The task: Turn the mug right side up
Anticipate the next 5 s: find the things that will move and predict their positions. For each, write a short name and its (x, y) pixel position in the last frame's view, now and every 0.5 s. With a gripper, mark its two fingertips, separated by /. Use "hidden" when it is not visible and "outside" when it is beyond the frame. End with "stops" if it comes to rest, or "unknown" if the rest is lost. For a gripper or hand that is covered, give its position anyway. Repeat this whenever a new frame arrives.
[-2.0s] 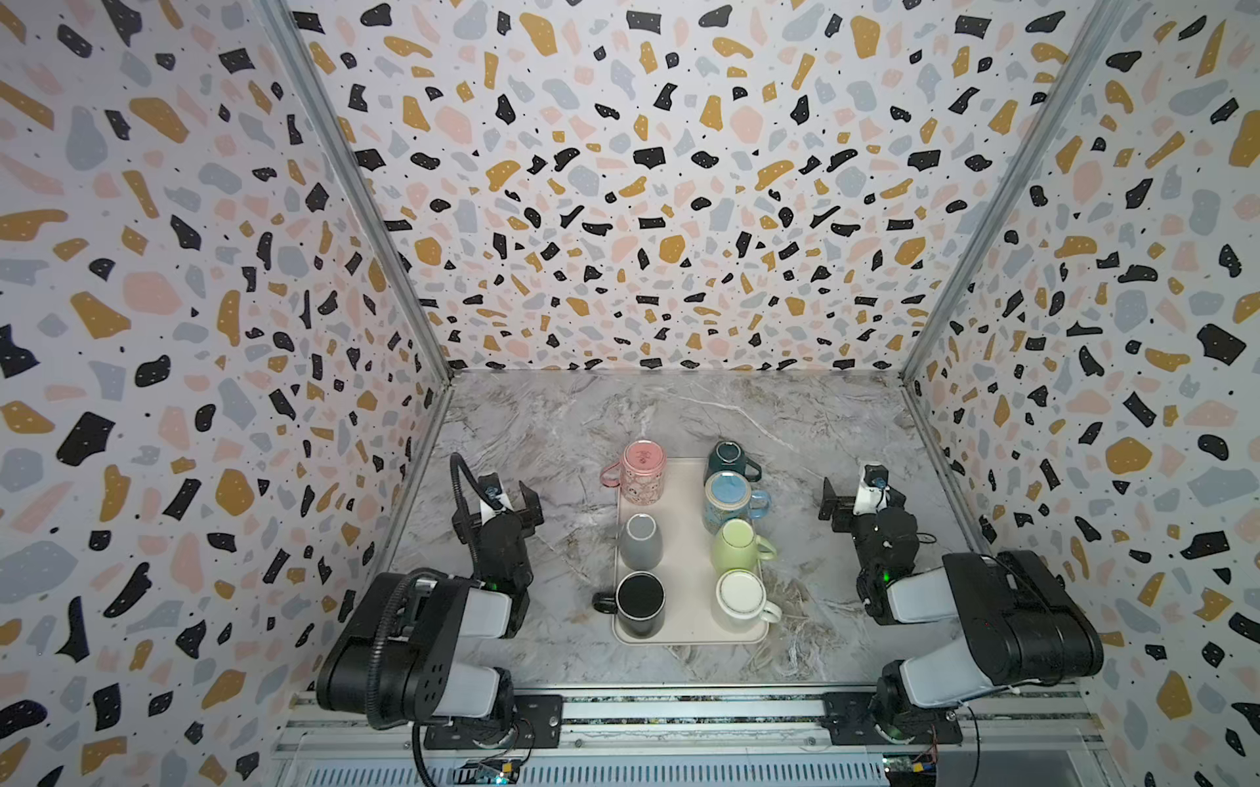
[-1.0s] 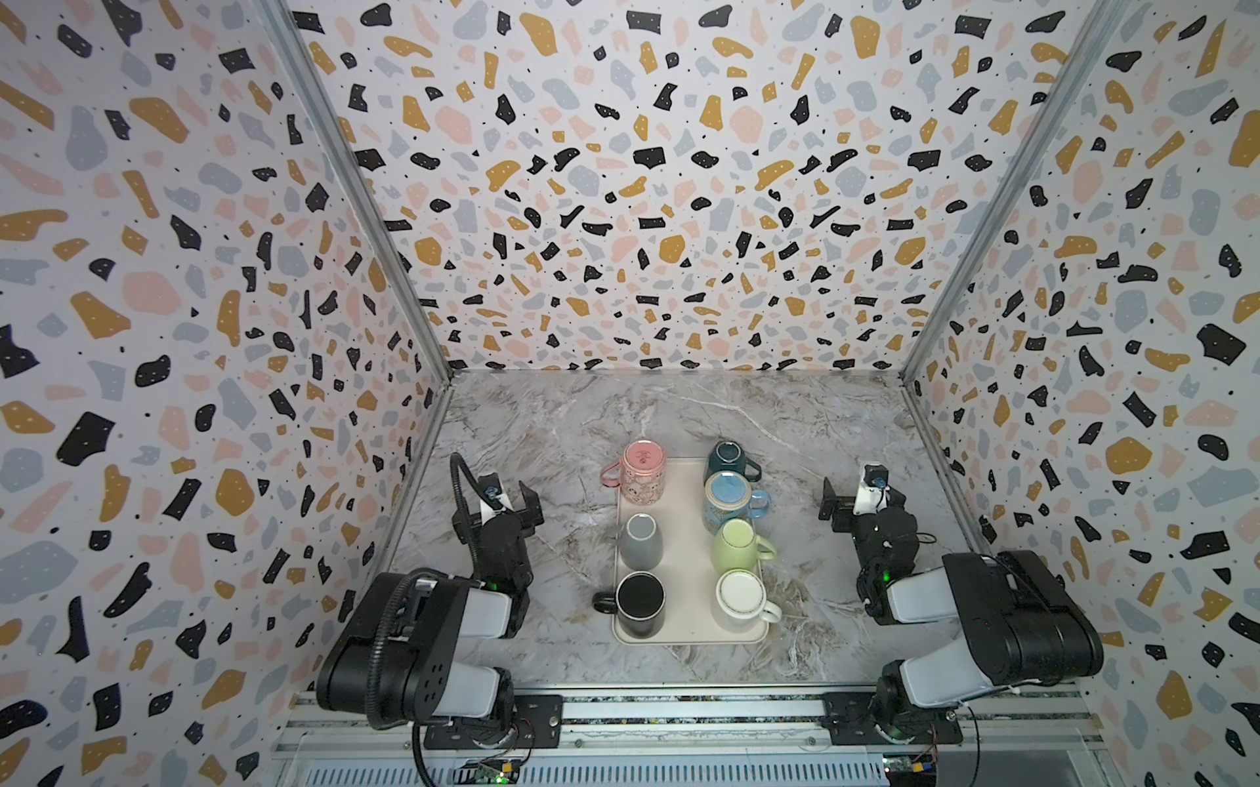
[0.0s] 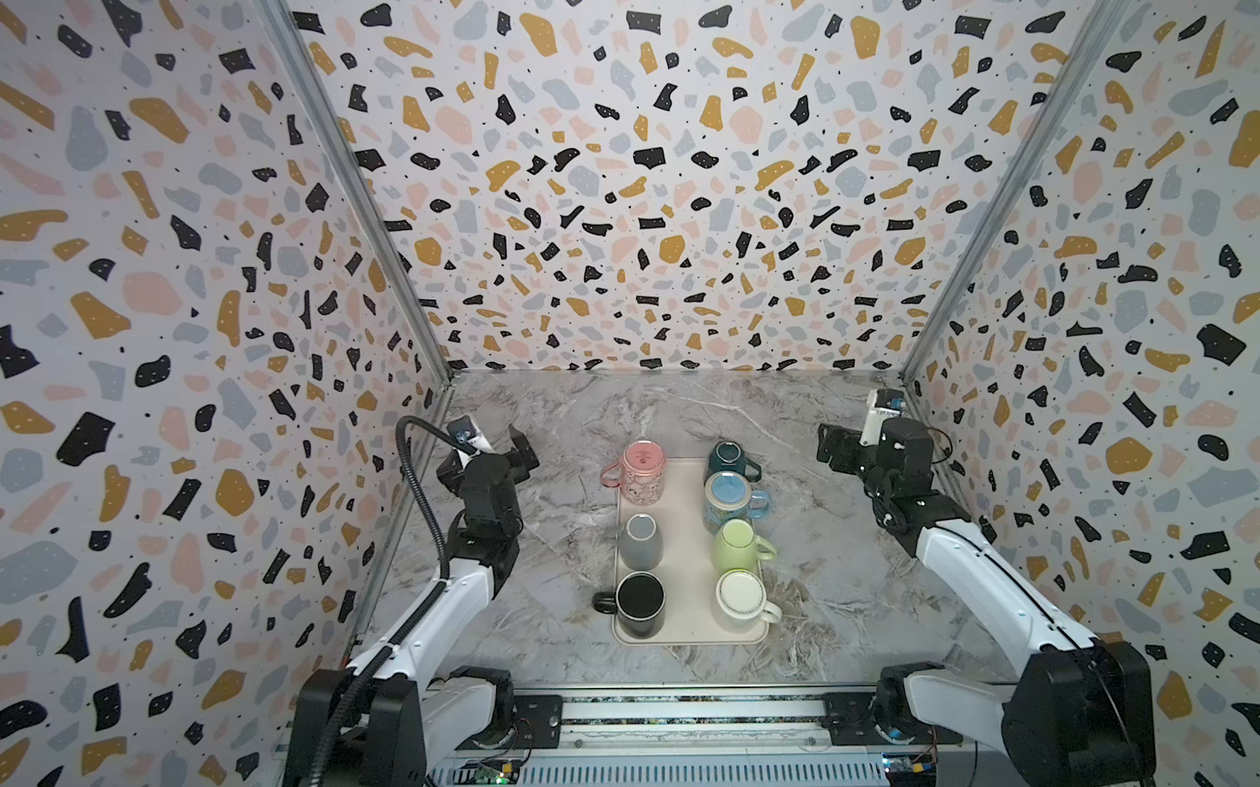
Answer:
robot's left gripper: (459, 449)/(510, 428) (485, 451)/(533, 432) stops
robot's right gripper: (823, 427)/(865, 435) (800, 440)/(812, 463) (785, 448)/(782, 476) (761, 452)/(756, 478) (759, 450)/(754, 472) (756, 437)/(751, 457) (748, 434)/(743, 453) (740, 433)/(736, 450) (733, 434)/(731, 439) (730, 431)/(729, 434) (728, 424)/(727, 427)

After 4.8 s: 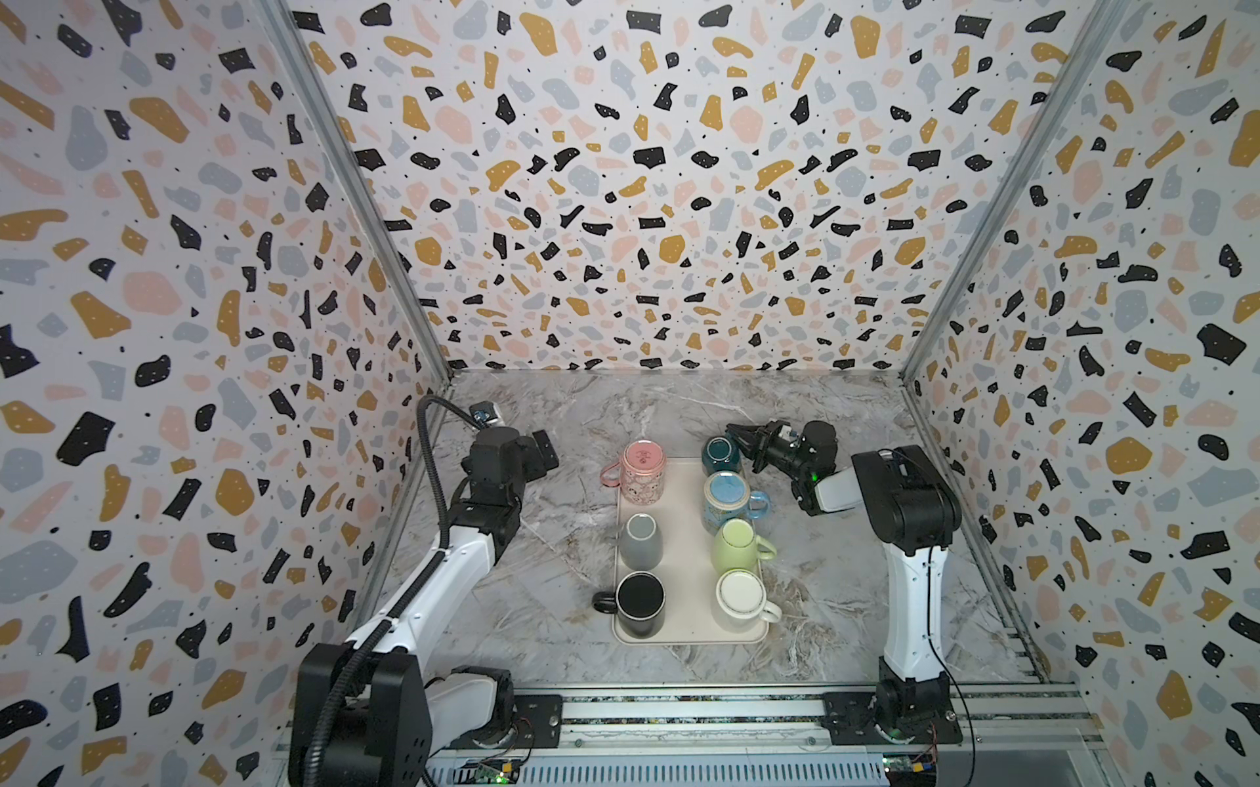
dark teal mug: (722, 456) (719, 453) (705, 433) (690, 420) (665, 435) (667, 426) (662, 428) (658, 431) (656, 433) (656, 431) (646, 429)
robot's left gripper: (492, 451)/(540, 433) (492, 450)/(541, 433) (498, 432)/(546, 416) (515, 393)/(560, 382) (557, 383)/(596, 385) (586, 413)/(616, 419) (618, 436)/(644, 445) (622, 446)/(644, 453) (626, 449)/(640, 453) stops
robot's right gripper: (729, 425)/(728, 428) (725, 419)/(724, 421) (715, 402)/(715, 404) (676, 387)/(678, 387) (645, 439)/(647, 436) (636, 458)/(638, 454) (634, 467)/(635, 463) stops

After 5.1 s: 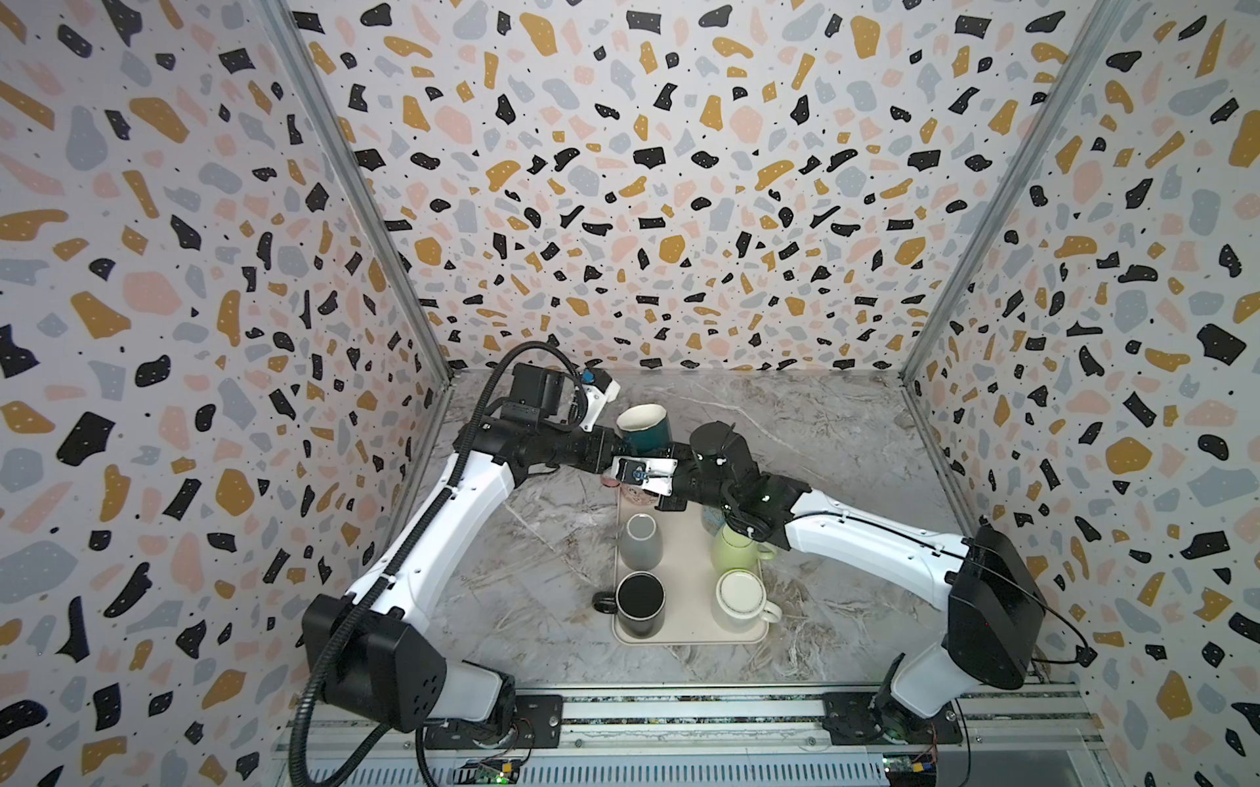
dark teal mug: (644, 429) (630, 414) (608, 398) (590, 408) (586, 415) stops
robot's left gripper: (630, 449)/(633, 450) (622, 437)/(626, 437) (596, 409)/(600, 410) (582, 421)/(586, 421) (578, 423)/(582, 423) (581, 428)/(586, 428) (584, 427)/(588, 428) (585, 428)/(589, 428) (579, 427)/(591, 427) (574, 420)/(593, 421) (567, 408)/(591, 408)
robot's right gripper: (630, 470)/(632, 457) (637, 454)/(641, 441) (657, 441)/(662, 430) (702, 440)/(709, 430) (706, 449)/(713, 440) (709, 447)/(717, 439) (707, 449)/(719, 437) (705, 451)/(718, 436) (704, 452)/(717, 438) (709, 440)/(730, 425) (775, 441)/(788, 454)

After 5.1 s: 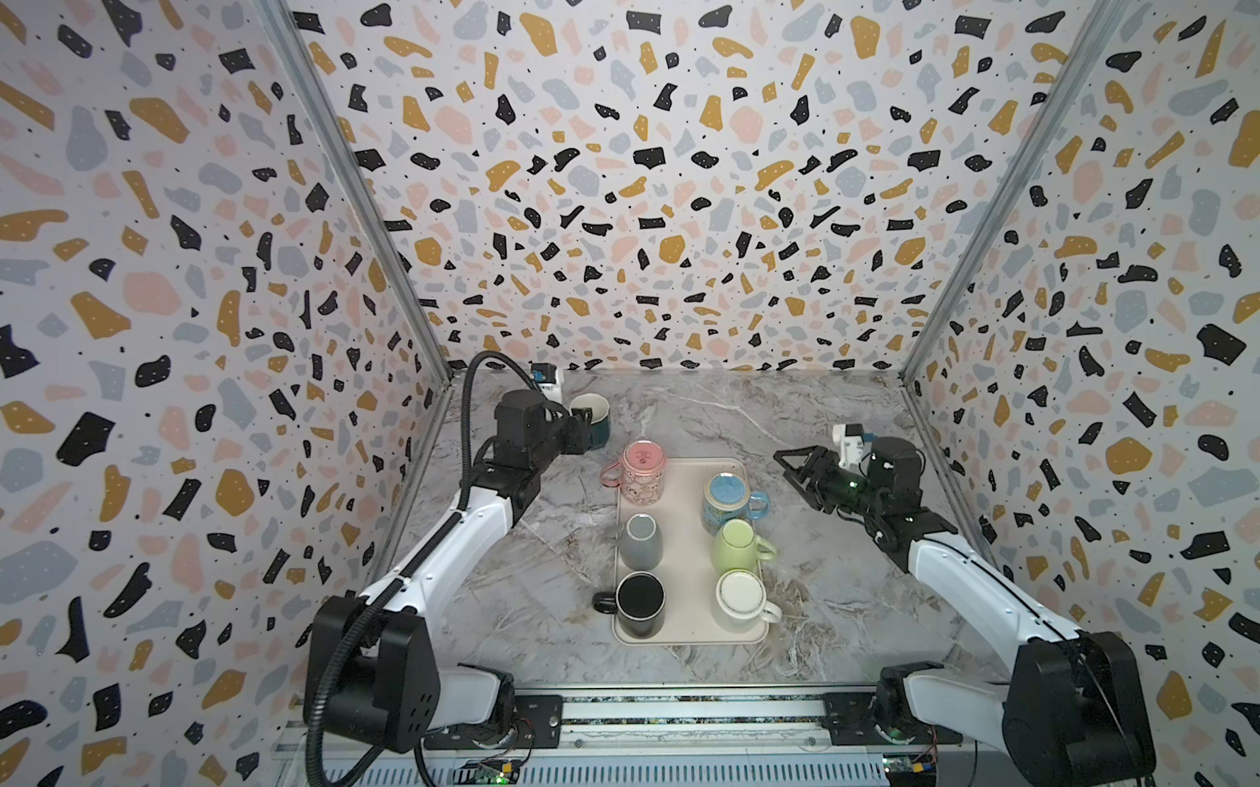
robot's right gripper: (775, 455)/(784, 472) (777, 482)/(774, 511) (769, 477)/(762, 511) (764, 480)/(756, 506) (761, 477)/(753, 499) (759, 464)/(751, 483) (754, 461)/(747, 479) (750, 462)/(745, 476) (745, 460)/(742, 467) (739, 454)/(736, 460) (734, 436)/(732, 441)

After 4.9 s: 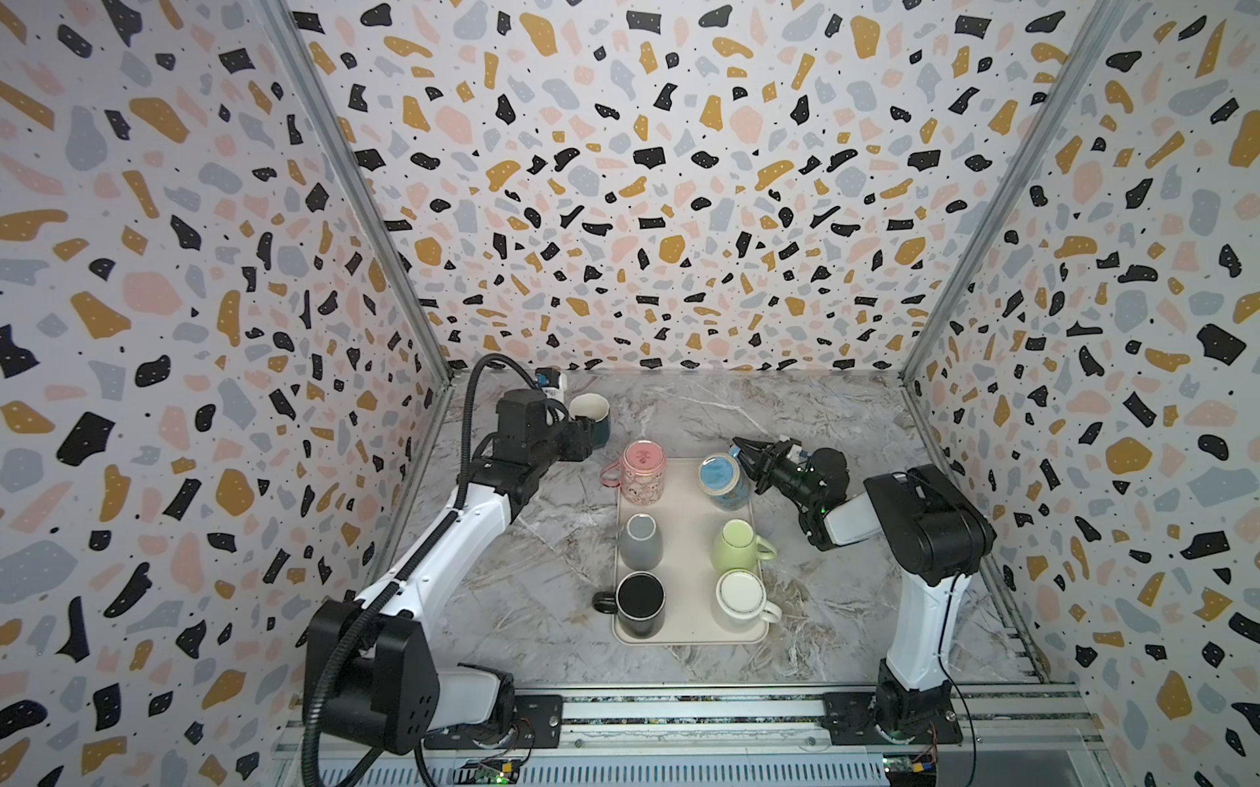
light blue mug with yellow interior: (724, 482) (721, 472) (716, 458) (710, 434) (704, 429) (699, 429) (693, 430) stops
robot's left gripper: (568, 422)/(595, 422) (568, 422)/(596, 423) (571, 414)/(598, 415) (587, 396)/(614, 399) (611, 412)/(634, 418) (643, 432)/(663, 442) (655, 442)/(673, 453) (657, 448)/(673, 457) (660, 455)/(675, 464) (665, 461)/(674, 466) (670, 466)/(674, 468)
robot's right gripper: (735, 439)/(733, 444) (724, 432)/(724, 436) (711, 420)/(712, 423) (689, 430)/(692, 429) (674, 458)/(676, 453) (667, 476)/(668, 470) (660, 484)/(662, 477) stops

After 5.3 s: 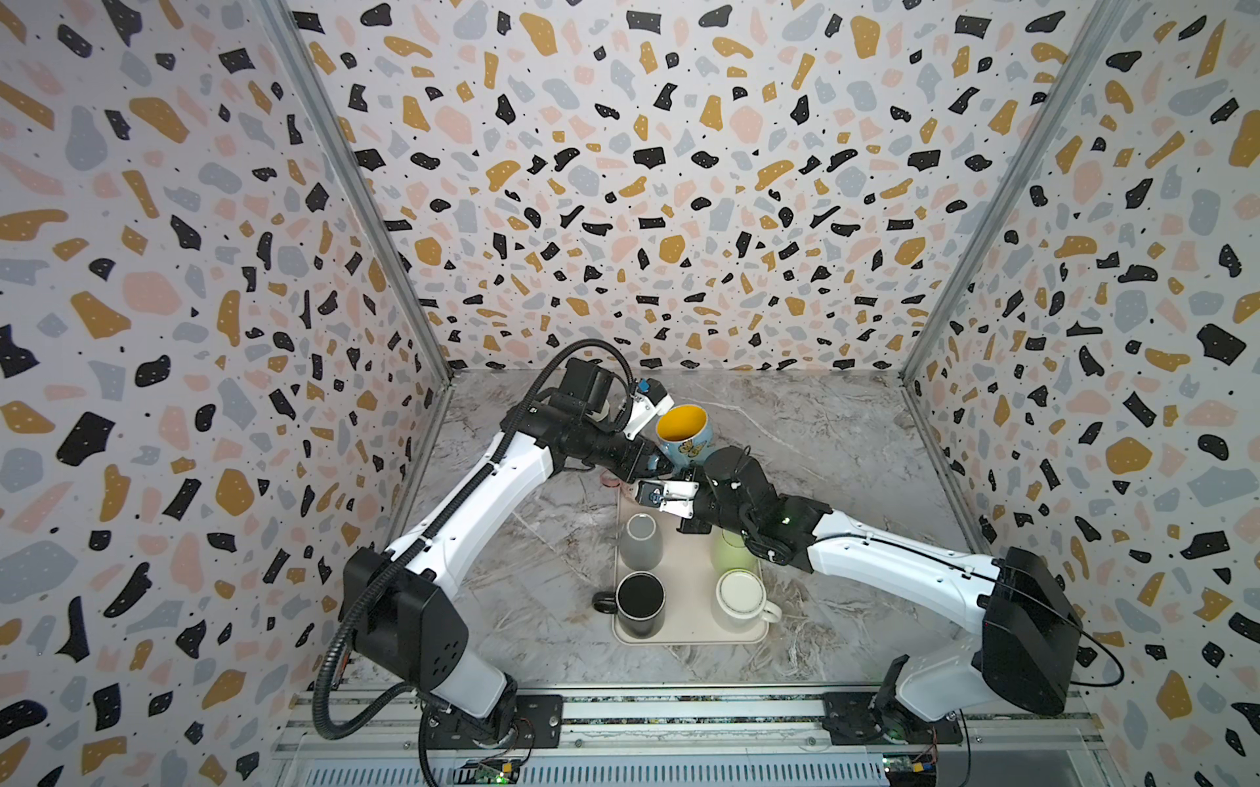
light blue mug with yellow interior: (685, 435) (685, 431) (685, 427) (684, 423) (677, 408) (665, 395) (653, 392) (644, 392) (641, 395) stops
robot's left gripper: (670, 464)/(674, 467) (672, 459)/(677, 461) (670, 454)/(675, 457) (673, 447)/(678, 449) (668, 422)/(673, 423) (655, 411)/(661, 412) (646, 405)/(652, 406) (635, 405)/(640, 406) (638, 410)/(644, 411) stops
robot's right gripper: (659, 488)/(660, 482) (662, 483)/(664, 476) (663, 481)/(668, 463) (675, 471)/(688, 441) (694, 464)/(711, 435) (713, 458)/(734, 430) stops

